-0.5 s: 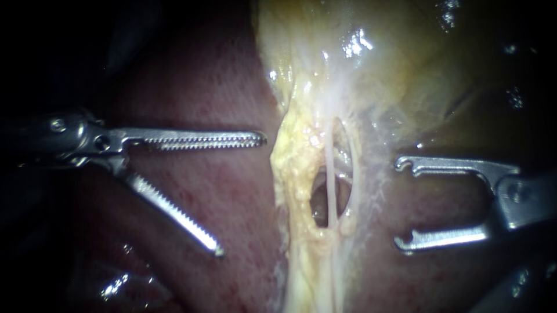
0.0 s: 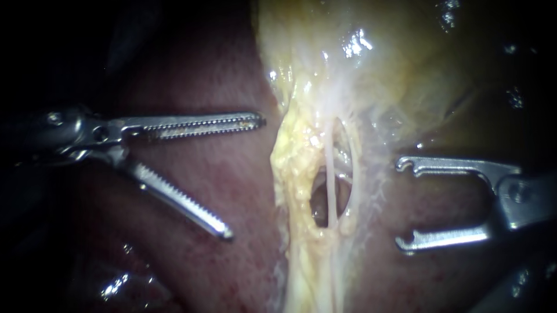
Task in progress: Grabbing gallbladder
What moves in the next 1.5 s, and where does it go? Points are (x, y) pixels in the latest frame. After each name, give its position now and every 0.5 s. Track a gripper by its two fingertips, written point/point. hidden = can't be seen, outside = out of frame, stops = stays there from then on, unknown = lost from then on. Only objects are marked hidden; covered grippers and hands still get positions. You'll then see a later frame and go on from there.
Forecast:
left gripper: (264, 120)/(231, 237) (285, 83)/(287, 183) (294, 96)/(305, 143) (298, 108)/(301, 119)

